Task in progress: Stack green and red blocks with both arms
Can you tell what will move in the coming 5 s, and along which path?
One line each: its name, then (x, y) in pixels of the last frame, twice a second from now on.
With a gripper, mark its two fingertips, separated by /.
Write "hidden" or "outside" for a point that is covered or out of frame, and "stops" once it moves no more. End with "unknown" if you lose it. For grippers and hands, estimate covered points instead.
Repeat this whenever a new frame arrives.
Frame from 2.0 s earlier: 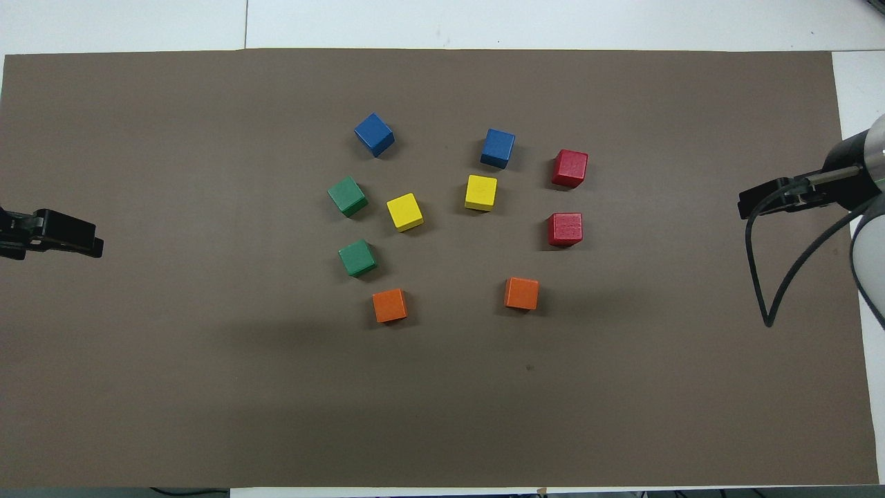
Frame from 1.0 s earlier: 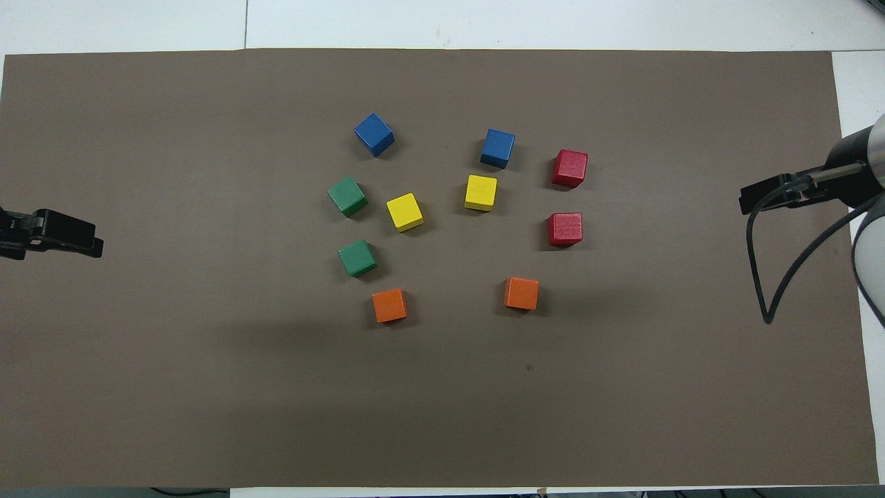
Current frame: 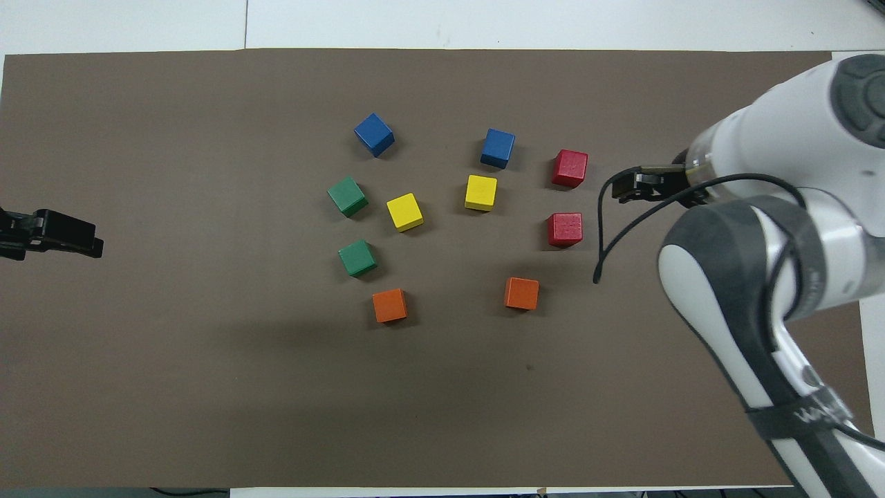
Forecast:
green block: (357, 259) (357, 259) (357, 259) (357, 259) (357, 259) (357, 259) (257, 233) (135, 223) (167, 236) (191, 241) (198, 243)
red block: (564, 230) (564, 230) (564, 230) (564, 230) (564, 230) (564, 230) (587, 219) (684, 209) (721, 217) stops
robot's left gripper: (92, 247)/(18, 250) (202, 215)/(138, 233) (321, 205)/(267, 225) (354, 222)/(308, 242) (365, 225)/(321, 246) (361, 238)/(333, 254) (279, 214)/(249, 225) (144, 208)/(113, 209) (179, 219)/(150, 221) (205, 223)/(176, 227) (214, 224)/(174, 228)
robot's right gripper: (691, 200)/(627, 196) (618, 200)/(565, 190) (604, 217)/(554, 208) (598, 228)/(549, 221) (592, 236)/(544, 231) (580, 239)/(550, 236) (592, 232)/(564, 230) (722, 225)/(692, 225) (732, 227)/(704, 229) (727, 229)/(699, 231) (744, 221)/(696, 225)

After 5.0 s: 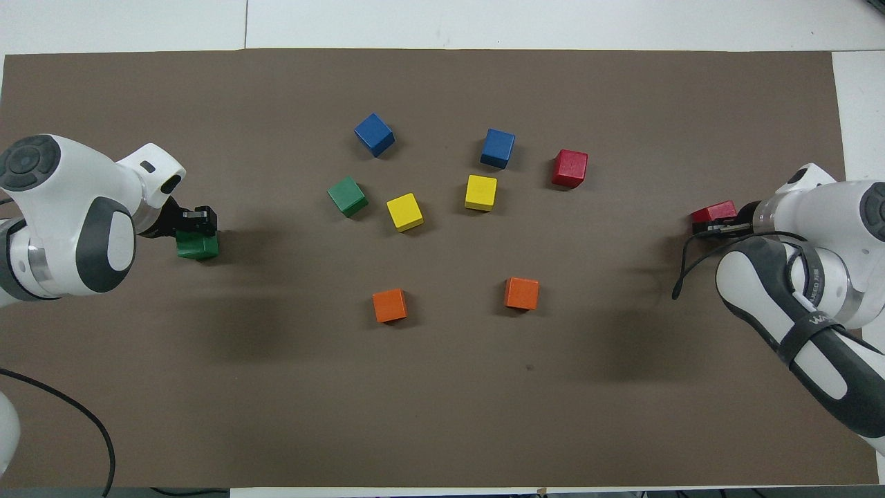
green block: (347, 196) (347, 196) (347, 196) (347, 196) (347, 196) (331, 196) (208, 199) (181, 225) (178, 230) (179, 234) (180, 237)
red block: (570, 169) (570, 169) (570, 169) (570, 169) (570, 169) (573, 167) (610, 160) (717, 177) (724, 199) (729, 209) (733, 210)
robot's left gripper: (213, 225)/(176, 229) (239, 171)/(188, 189) (346, 163)/(305, 193) (350, 160)/(312, 192) (359, 172)/(324, 204) (348, 180)/(328, 199) (215, 189)/(183, 198) (195, 219)/(164, 222) (193, 222)/(162, 225) (196, 229)/(165, 231) (197, 229)/(166, 231)
robot's right gripper: (743, 222)/(695, 226) (726, 171)/(670, 173) (622, 169)/(570, 159) (596, 158)/(548, 147) (592, 157)/(546, 146) (579, 158)/(552, 151) (622, 152)/(593, 149) (742, 167)/(710, 169) (734, 190)/(704, 192) (739, 196)/(710, 198) (753, 195)/(703, 197)

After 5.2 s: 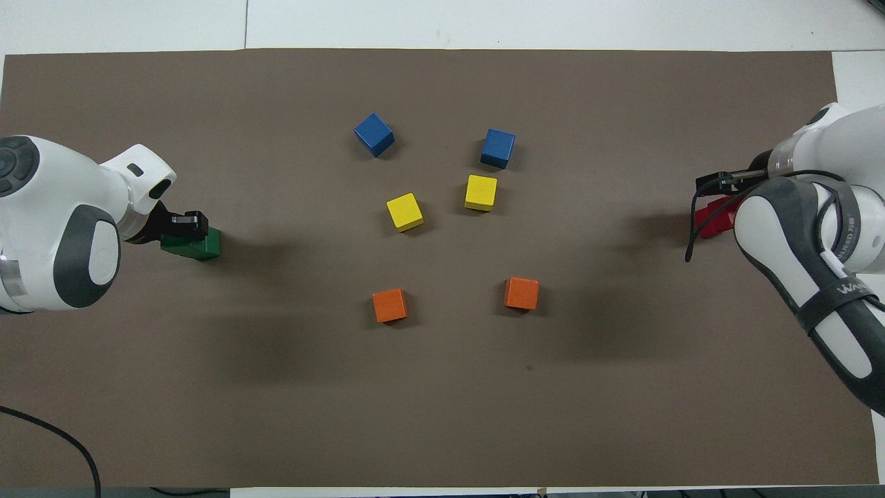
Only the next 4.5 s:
robot's left gripper: (197, 231)/(166, 233) (205, 230)/(153, 235) (167, 211)/(105, 216) (139, 236)/(71, 242) (144, 248)/(77, 253) (145, 240)/(79, 246) (151, 243)/(85, 248) (147, 245)/(80, 250) (125, 236)/(53, 242) (114, 225)/(40, 231)
robot's right gripper: (753, 188)/(701, 191) (791, 158)/(727, 167) (829, 170)/(755, 181) (829, 183)/(756, 194) (845, 193)/(768, 204) (851, 208)/(774, 219) (844, 211)/(768, 222) stops

